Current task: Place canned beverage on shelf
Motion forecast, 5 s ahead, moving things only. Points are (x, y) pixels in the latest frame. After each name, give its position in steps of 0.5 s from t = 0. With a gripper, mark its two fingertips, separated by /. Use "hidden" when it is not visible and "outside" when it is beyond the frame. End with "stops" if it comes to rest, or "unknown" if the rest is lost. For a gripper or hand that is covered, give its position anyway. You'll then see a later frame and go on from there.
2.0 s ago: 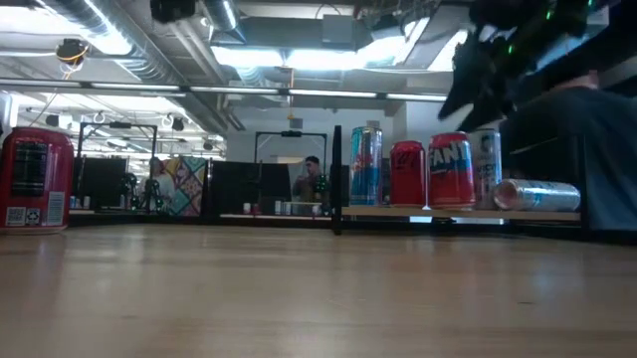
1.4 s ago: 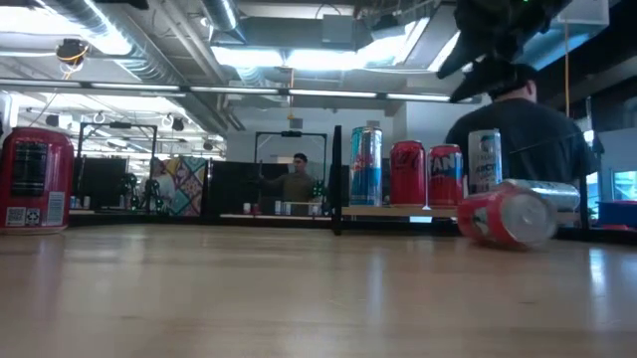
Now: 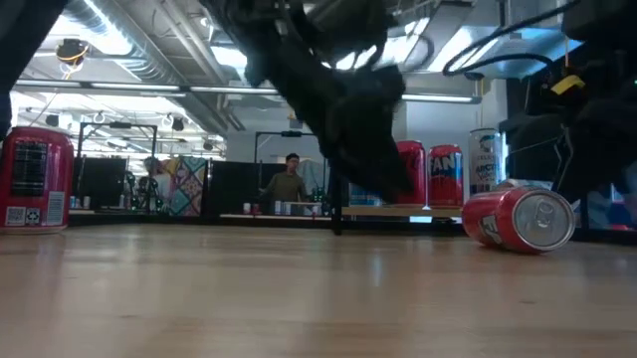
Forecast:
red Fanta can: (518, 220) (506, 219) (496, 219) (498, 219) (539, 151) (631, 134) hidden hidden hidden hidden hidden
robot's left gripper: (395, 197)/(413, 187) (407, 190)/(429, 173) (430, 198)/(458, 181) (436, 202)/(461, 191) (358, 114)/(365, 80) (264, 109)/(256, 68) (257, 92)/(237, 40) (248, 79)/(213, 19) (249, 80)/(217, 22) (258, 68)/(227, 4) (285, 45)/outside
robot's right gripper: (556, 203)/(553, 202) (530, 167)/(541, 190) (464, 180)/(506, 210) (454, 223)/(500, 248) (506, 159)/(526, 190) outside outside outside outside (635, 92)/outside outside/(635, 47)

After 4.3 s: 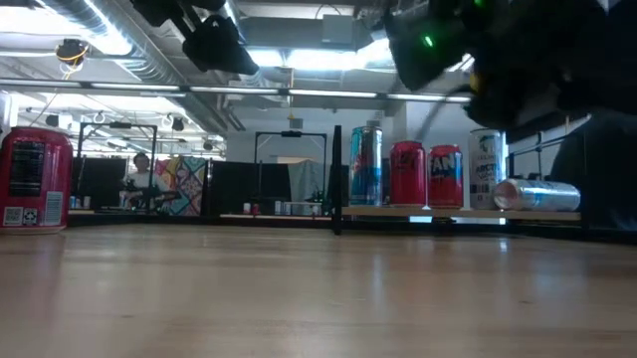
robot's left gripper: (255, 72)/(223, 11) (273, 50)/outside (365, 45)/outside (587, 25)/outside (616, 173)/outside (602, 186)/outside (546, 209)/(635, 156) outside (582, 176)/outside (546, 185)/outside (515, 113)/outside
robot's right gripper: outside (609, 42)/(600, 91) outside outside outside outside outside outside outside outside outside

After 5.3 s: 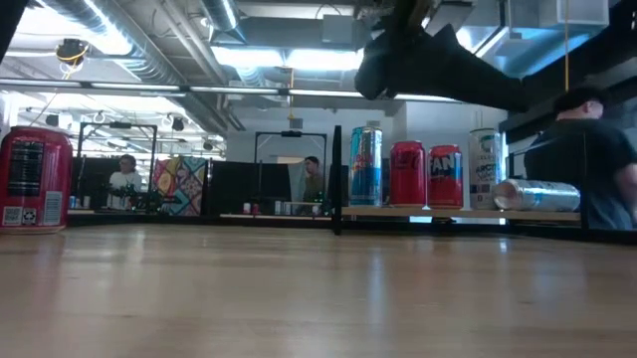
red Fanta can: hidden hidden hidden hidden (543, 101) (484, 132) (462, 164) (455, 172) stops
robot's left gripper: (525, 103)/outside (530, 96)/outside (524, 102)/outside (467, 4)/outside (314, 39)/outside (281, 44)/outside (282, 47)/outside (292, 45)/outside stops
robot's right gripper: outside outside outside outside (512, 60)/(510, 78) (460, 100)/(470, 110) (448, 143)/(458, 148) (443, 153)/(453, 158) (451, 123)/(463, 129) (502, 141)/(519, 142) (512, 168)/(524, 162)

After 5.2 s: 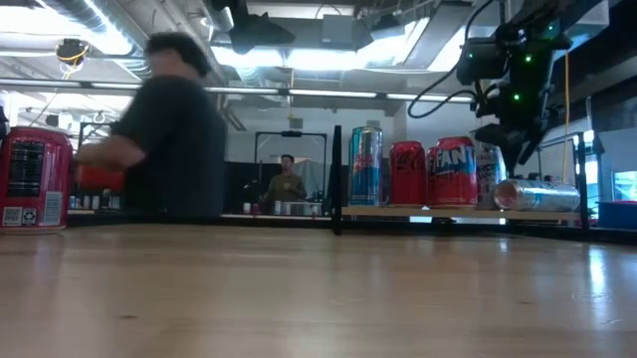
white Celsius can: (488, 169) (499, 179) (510, 190) (517, 196) (517, 196) (517, 196) (517, 196) (518, 196) (521, 195) stops
slim silver and blue can: (538, 196) (515, 186) (492, 176) (478, 170) (478, 170) (475, 170) (470, 170) stops
robot's right gripper: (511, 168)/(522, 163) (526, 182)/(535, 177) (532, 191)/(538, 189) (512, 161)/(520, 158) (519, 156)/(532, 157) (512, 175)/(520, 168) (508, 195)/(510, 186) (507, 196)/(506, 190) (519, 182)/(518, 176) (525, 194)/(521, 189) (526, 201)/(522, 197)

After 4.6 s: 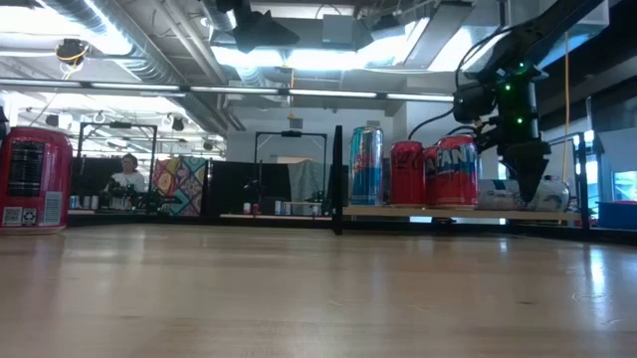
white Celsius can: (524, 195) (524, 195) (519, 171) (485, 106) (450, 45) (460, 20) (467, 0) hidden hidden hidden hidden
robot's left gripper: (298, 41)/outside (298, 41)/outside (298, 41)/outside (299, 44)/outside (313, 15)/outside outside outside outside outside outside outside
robot's right gripper: (528, 199)/(523, 194) (526, 200)/(522, 197) (521, 176)/(518, 173) (491, 112)/(494, 113) (457, 46)/(457, 60) outside/(438, 6) outside/(447, 2) outside outside outside outside

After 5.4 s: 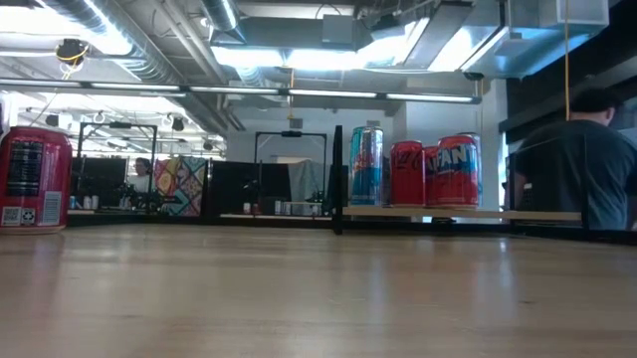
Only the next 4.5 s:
white Celsius can: hidden hidden hidden hidden (493, 104) (493, 145) (489, 163) stops
robot's left gripper: outside outside outside outside outside outside outside outside (244, 22)/outside (99, 93)/(101, 73)
robot's right gripper: outside outside outside (463, 17)/(471, 25) (472, 98)/(481, 105) (472, 133)/(480, 139) (467, 153)/(475, 159) (464, 143)/(475, 151) (465, 61)/(473, 75) (434, 30)/(435, 57)

